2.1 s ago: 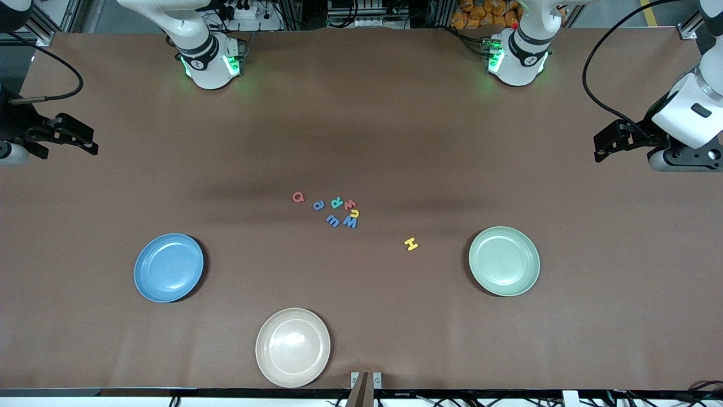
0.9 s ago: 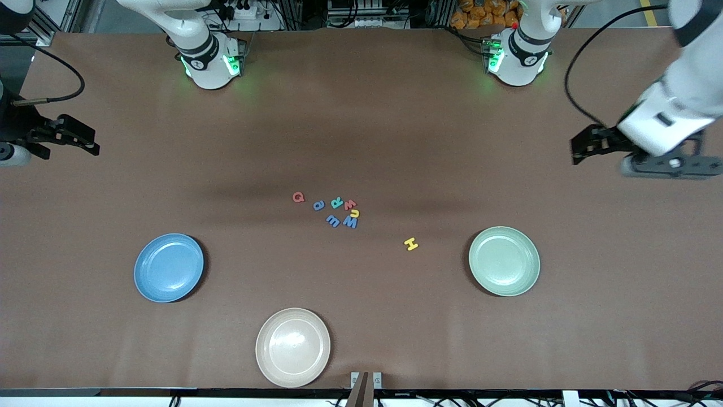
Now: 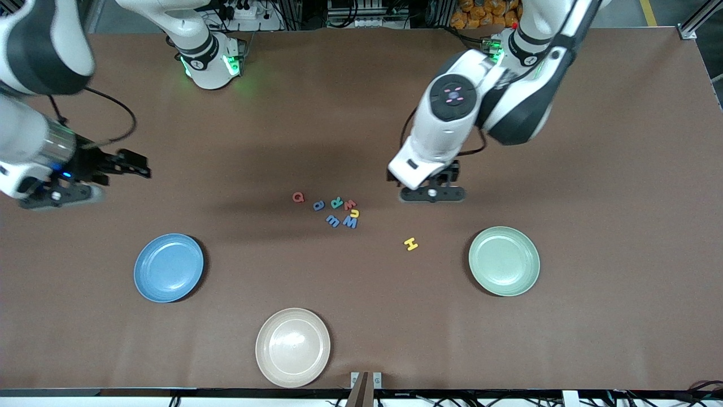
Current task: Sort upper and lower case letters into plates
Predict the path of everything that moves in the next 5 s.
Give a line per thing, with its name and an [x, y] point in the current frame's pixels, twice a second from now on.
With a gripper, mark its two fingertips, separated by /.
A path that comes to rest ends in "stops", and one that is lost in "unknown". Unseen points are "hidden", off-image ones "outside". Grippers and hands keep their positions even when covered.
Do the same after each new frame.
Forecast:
robot's left gripper: [398, 184]/[435, 184] [345, 187]/[378, 191] [325, 185]/[352, 198] [325, 195]/[346, 214] [326, 196]/[338, 210] [326, 198]/[336, 210] [327, 200]/[336, 210] [329, 203]/[334, 209] [352, 202]/[359, 208] [442, 226]/[452, 230] [480, 245]/[491, 248]
robot's right gripper: [112, 183]/[150, 176] [186, 207]/[221, 195] [204, 228]/[235, 218] [188, 232]/[219, 225] [194, 230]/[224, 227] [195, 229]/[225, 227] [196, 229]/[226, 226] [198, 229]/[229, 226] [226, 227]/[256, 220] [296, 216]/[324, 204] [320, 215]/[348, 206]

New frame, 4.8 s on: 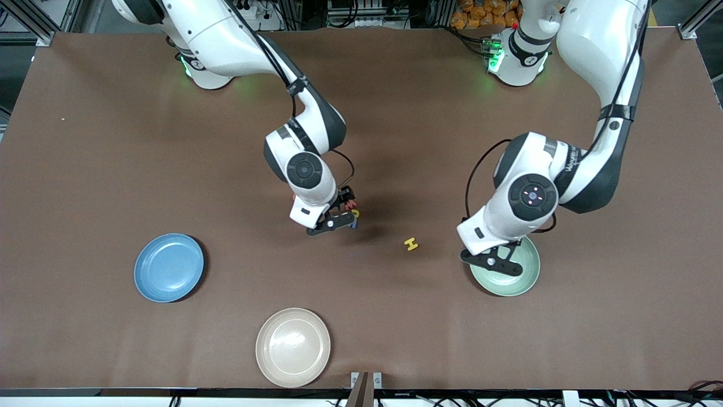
red letter w: [350, 205] hidden hidden hidden hidden hidden hidden hidden hidden [175, 254] [175, 254]
robot's left gripper: [476, 238]/[487, 241] [491, 259]/[501, 261] [496, 262]/[506, 264] [502, 267]/[527, 270] [514, 269]/[550, 272] [535, 253]/[576, 256] [511, 241]/[552, 249] [430, 238]/[463, 254] [369, 229]/[399, 244] [344, 219]/[372, 232] [338, 218]/[363, 229]
robot's right gripper: [316, 212]/[344, 202] [320, 222]/[346, 208] [330, 215]/[357, 203] [337, 208]/[363, 197] [337, 209]/[362, 199] [345, 207]/[357, 202] [332, 220]/[343, 216] [265, 241]/[278, 239] [178, 250]/[190, 248] [150, 250]/[175, 247] [142, 245]/[172, 242]

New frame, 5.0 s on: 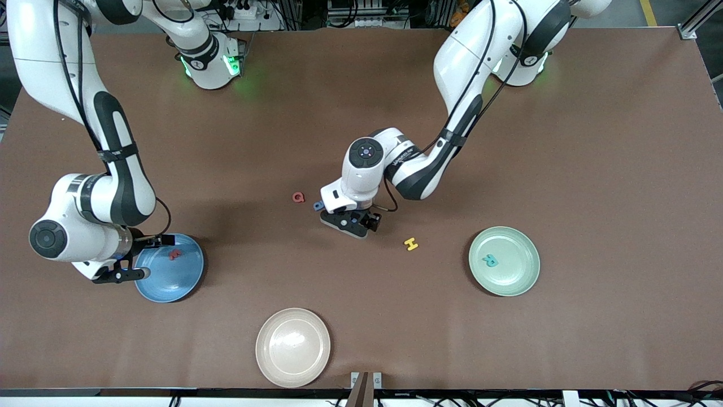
robot's left gripper: [338, 219]/[363, 230] [337, 217]/[361, 227] [339, 216]/[360, 225] [341, 219]/[357, 226] [340, 224]/[352, 229] [394, 248]/[409, 249] [487, 263]/[502, 260] [508, 264]/[521, 260] [505, 268]/[534, 261] [517, 261]/[552, 252] [519, 248]/[557, 242]
robot's right gripper: [141, 245]/[172, 242] [148, 242]/[178, 240] [150, 242]/[179, 239] [150, 242]/[179, 239] [150, 242]/[179, 240] [180, 244]/[209, 236] [262, 228]/[291, 217] [303, 218]/[330, 204] [318, 225]/[341, 206] stops

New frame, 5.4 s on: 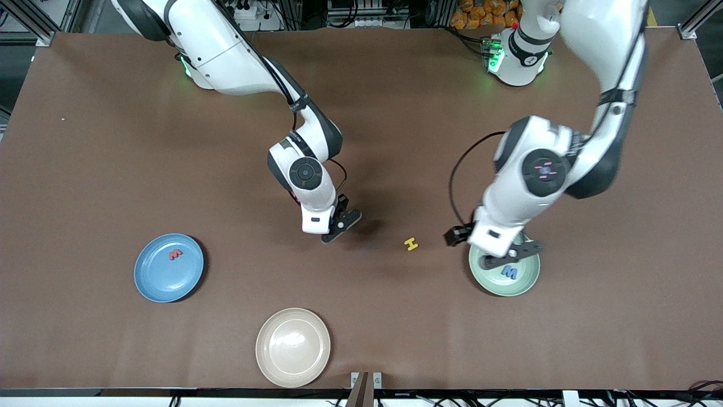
yellow letter H: [411, 244] hidden hidden hidden hidden hidden hidden hidden [517, 263] [523, 262] [523, 262]
robot's left gripper: [453, 244]/[486, 233] [403, 247]/[433, 236] [394, 246]/[421, 237] [398, 246]/[421, 239] [400, 246]/[416, 241] [416, 258]/[427, 254] [471, 263]/[483, 260] [501, 257]/[513, 254] [501, 261]/[532, 253] [533, 250]/[570, 241] [549, 220]/[589, 210]
robot's right gripper: [327, 226]/[337, 218] [311, 234]/[319, 229] [226, 249]/[235, 245] [164, 258]/[178, 250] [160, 262]/[189, 245] [202, 255]/[230, 238] [278, 224]/[307, 214] [320, 208]/[350, 208] [339, 211]/[368, 213] [339, 212]/[367, 214] [347, 213]/[362, 215]

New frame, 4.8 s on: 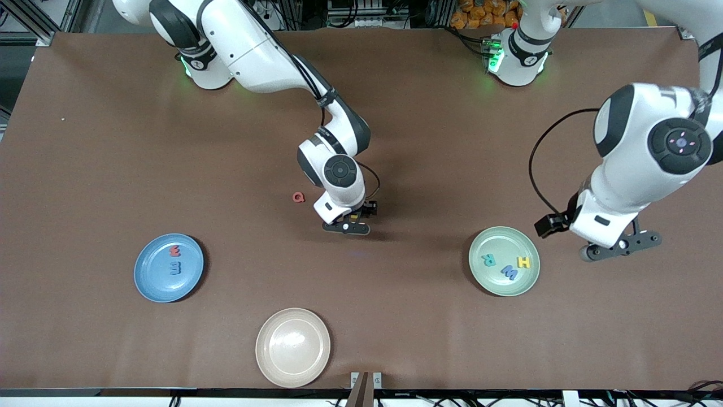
yellow letter u: [355, 214] hidden hidden hidden [184, 275] stops
robot's left gripper: [544, 235]/[583, 225] [560, 208]/[602, 196] [551, 200]/[592, 190] [454, 181]/[492, 170] [359, 176]/[393, 165] [315, 172]/[348, 179] [302, 175]/[326, 192] [289, 174]/[308, 194] [283, 174]/[299, 195] [285, 178]/[299, 199] [285, 183]/[296, 202]
robot's right gripper: [341, 212]/[367, 214] [351, 215]/[359, 215] [319, 235]/[328, 235] [210, 268]/[220, 266] [165, 273]/[181, 269] [158, 277]/[189, 269] [155, 273]/[185, 264] [169, 269]/[199, 258] [152, 267]/[181, 258] [139, 263]/[168, 256] [141, 263]/[170, 256]

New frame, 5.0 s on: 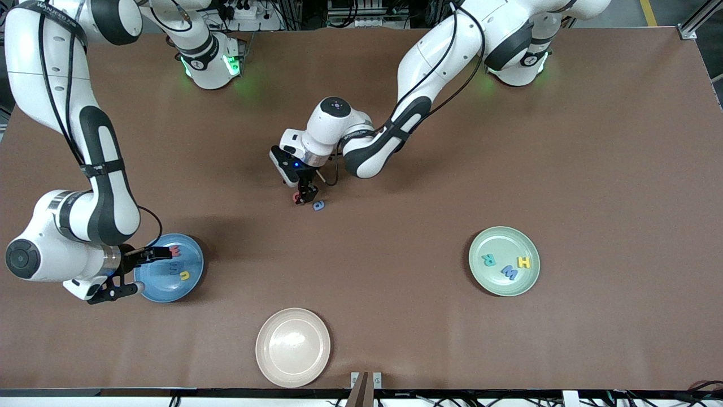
robot's left gripper: [285, 183]/[297, 202] [285, 185]/[294, 203] [286, 188]/[295, 204] [289, 195]/[298, 210] [289, 194]/[297, 208] [289, 196]/[294, 204] [289, 196]/[293, 204] [289, 195]/[294, 203] [296, 198]/[303, 207] [352, 220]/[362, 227] [448, 235]/[461, 240]
robot's right gripper: [140, 263]/[169, 256] [144, 263]/[173, 255] [144, 263]/[173, 255] [145, 263]/[174, 255] [148, 263]/[177, 255] [150, 263]/[179, 254] [162, 262]/[191, 255] [165, 262]/[194, 255] [194, 260]/[224, 253] [252, 248]/[282, 236] [308, 228]/[334, 212]

